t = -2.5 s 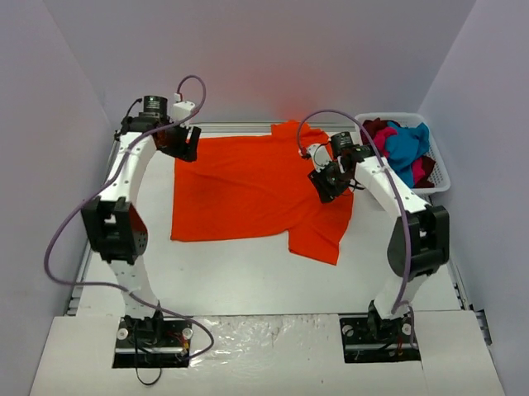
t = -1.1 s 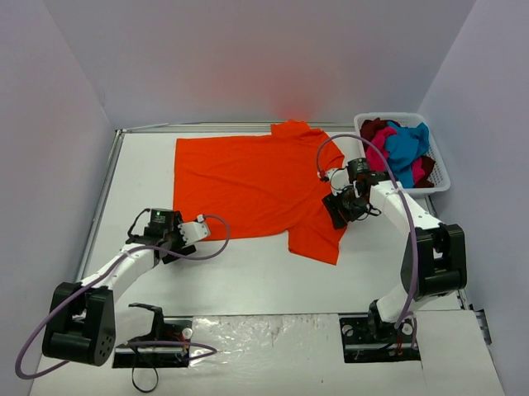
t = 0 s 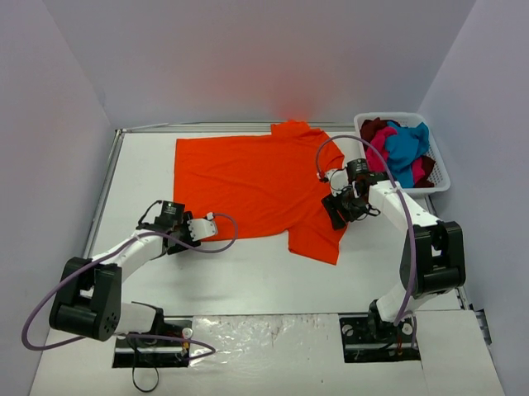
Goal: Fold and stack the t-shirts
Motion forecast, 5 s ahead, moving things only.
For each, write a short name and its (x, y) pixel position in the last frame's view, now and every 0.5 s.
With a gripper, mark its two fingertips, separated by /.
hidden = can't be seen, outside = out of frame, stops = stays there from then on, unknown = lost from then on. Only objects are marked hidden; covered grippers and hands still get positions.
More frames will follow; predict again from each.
robot's left gripper: (171, 230)/(175, 244) (174, 237)/(175, 242) (178, 242)/(178, 242) (180, 239)/(180, 239) (177, 226)/(177, 226) (175, 225)/(175, 225) (176, 226)/(176, 226) (176, 226)/(176, 226) (176, 231)/(176, 231) (172, 238)/(172, 238) (171, 233)/(171, 233)
robot's right gripper: (335, 228)/(345, 222) (335, 229)/(345, 222) (337, 227)/(347, 220) (335, 234)/(343, 222) (331, 259)/(334, 247) (331, 272)/(331, 260) (331, 272)/(332, 263) (333, 266)/(333, 266) (328, 269)/(328, 269) (328, 260)/(328, 260) (324, 216)/(324, 216)

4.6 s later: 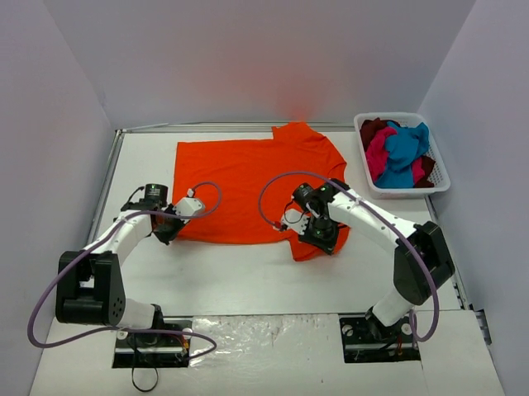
orange t-shirt: (264, 191) (264, 186) (263, 182) (261, 178) stops
robot's left gripper: (172, 239)/(172, 239) (171, 230)/(171, 230) (170, 220)/(170, 220) (173, 211)/(173, 211) (173, 212)/(173, 212) (173, 212)/(173, 212) (173, 213)/(173, 213) (168, 209)/(173, 214) (164, 207)/(172, 214) (158, 215)/(170, 227) (167, 221)/(178, 233)
robot's right gripper: (328, 254)/(328, 254) (322, 212)/(322, 212) (314, 181)/(314, 181) (312, 177)/(312, 177) (309, 173)/(309, 173) (309, 170)/(309, 170) (318, 164)/(318, 164) (317, 164)/(318, 162) (317, 172)/(324, 164) (342, 199)/(351, 190) (341, 222)/(351, 214)

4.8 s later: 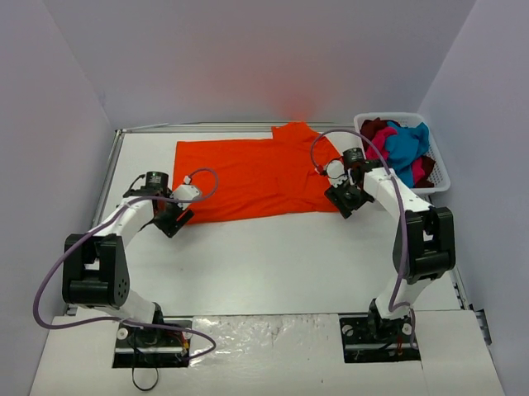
orange t-shirt: (260, 175) (260, 175) (260, 175) (260, 175) (261, 179) (262, 186) (264, 205) (266, 226) stops
robot's left gripper: (162, 221)/(174, 233) (167, 219)/(178, 232) (169, 221)/(175, 227) (172, 222)/(172, 222) (171, 222)/(171, 222) (167, 226)/(167, 226) (157, 247)/(157, 248) (153, 266)/(154, 274) (167, 207)/(174, 215) (171, 183)/(179, 184) (176, 182)/(183, 182)
robot's right gripper: (345, 217)/(354, 209) (340, 222)/(350, 214) (340, 218)/(350, 211) (343, 216)/(353, 209) (344, 211)/(344, 211) (350, 217)/(350, 217) (363, 236)/(363, 236) (366, 257)/(372, 246) (342, 196)/(348, 188) (320, 177)/(327, 172) (320, 178)/(326, 173)

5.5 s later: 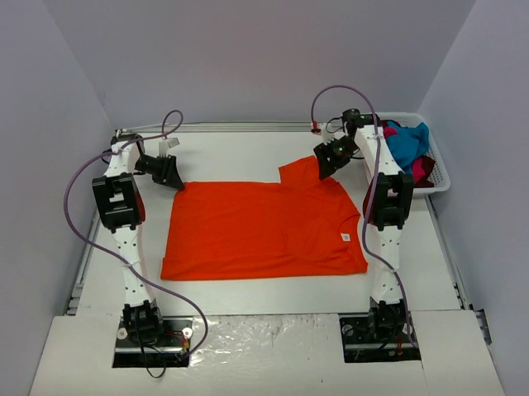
orange t-shirt: (266, 226) (266, 226) (266, 226) (266, 226) (266, 225) (264, 223) (262, 221) (262, 226) (261, 233) (260, 236) (260, 238)
robot's left gripper: (183, 188)/(185, 189) (187, 190)/(187, 190) (184, 188)/(184, 188) (181, 185)/(181, 185) (183, 185)/(183, 185) (180, 172)/(180, 172) (178, 179)/(178, 179) (174, 189)/(174, 189) (171, 198)/(171, 198) (173, 211)/(173, 211) (173, 216)/(173, 216)
robot's right gripper: (321, 178)/(327, 173) (321, 172)/(328, 168) (311, 161)/(320, 159) (309, 158)/(314, 158) (311, 159)/(311, 159) (313, 157)/(313, 157) (323, 148)/(323, 148) (328, 171)/(328, 171) (334, 186)/(334, 186) (337, 205)/(337, 205) (336, 218)/(336, 218)

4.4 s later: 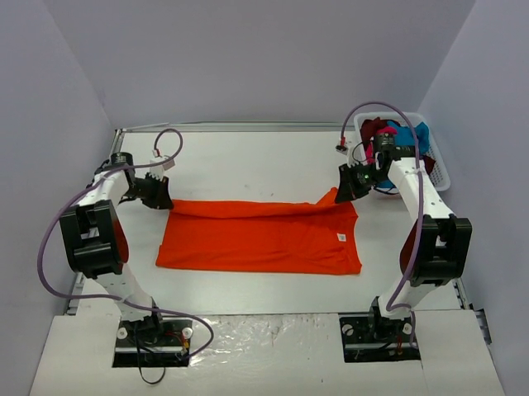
robot's left gripper: (173, 208)/(173, 208) (173, 214)/(173, 214) (172, 216)/(172, 216) (170, 221)/(172, 222) (168, 222)/(173, 225) (161, 210)/(167, 214) (160, 217)/(167, 221) (158, 219)/(165, 223) (157, 220)/(165, 224) (156, 204)/(167, 210) (175, 211)/(178, 214)
robot's right gripper: (336, 202)/(336, 202) (338, 211)/(338, 211) (332, 225)/(332, 225) (331, 240)/(335, 236) (325, 224)/(329, 221) (308, 226)/(311, 223) (306, 229)/(307, 228) (296, 244)/(296, 243) (290, 261)/(291, 259) (296, 240)/(297, 238) (321, 225)/(321, 225)

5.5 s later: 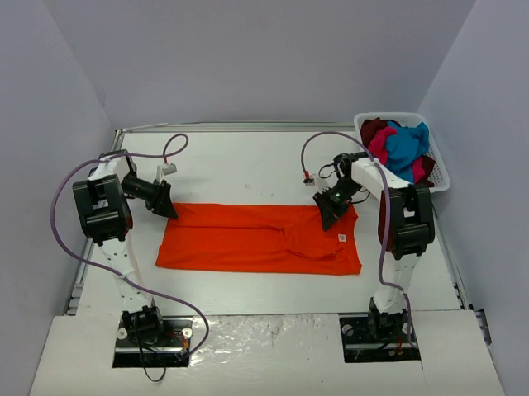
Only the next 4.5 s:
orange t-shirt: (260, 238) (259, 239) (257, 240) (248, 238) stops
robot's left gripper: (176, 217)/(178, 219) (176, 232)/(177, 232) (167, 234)/(167, 234) (160, 227)/(160, 227) (155, 225)/(162, 233) (144, 214)/(155, 221) (125, 214)/(138, 216) (126, 216)/(139, 218) stops
robot's right gripper: (323, 231)/(323, 231) (324, 233)/(324, 233) (325, 234)/(325, 234) (326, 235)/(326, 235) (323, 230)/(323, 230) (299, 220)/(299, 220) (277, 217)/(277, 217) (257, 229)/(257, 229) (250, 234)/(250, 234) (261, 214)/(262, 213)

